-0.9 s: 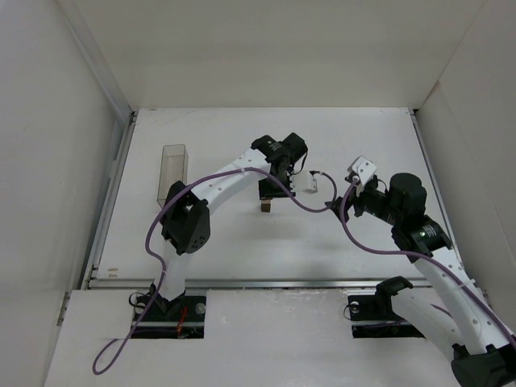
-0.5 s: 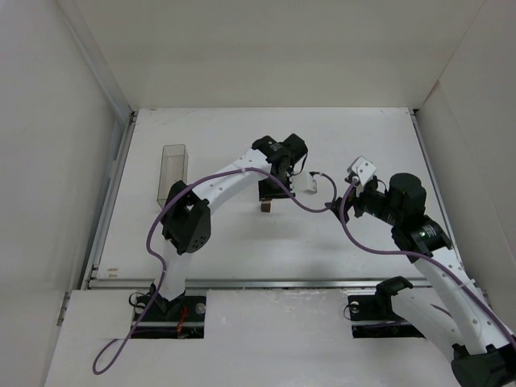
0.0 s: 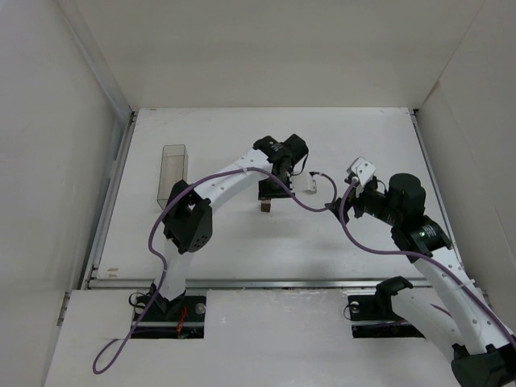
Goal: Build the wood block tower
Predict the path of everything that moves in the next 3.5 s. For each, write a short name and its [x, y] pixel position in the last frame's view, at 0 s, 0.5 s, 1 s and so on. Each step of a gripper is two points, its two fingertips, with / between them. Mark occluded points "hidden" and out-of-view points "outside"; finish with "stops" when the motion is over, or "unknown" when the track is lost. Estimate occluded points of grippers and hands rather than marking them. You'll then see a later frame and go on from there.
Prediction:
robot's left gripper: [264, 191]/[265, 199] [265, 190]/[265, 198] [265, 189]/[265, 198] [265, 190]/[265, 199] [266, 185]/[266, 202] [267, 155]/[274, 176] [154, 123]/[188, 121] [128, 133]/[161, 123]
robot's right gripper: [324, 203]/[343, 180] [324, 203]/[342, 180] [323, 204]/[342, 181] [324, 205]/[342, 182] [324, 205]/[342, 182] [341, 176]/[370, 162] [397, 154]/[428, 170] [407, 153]/[435, 174]

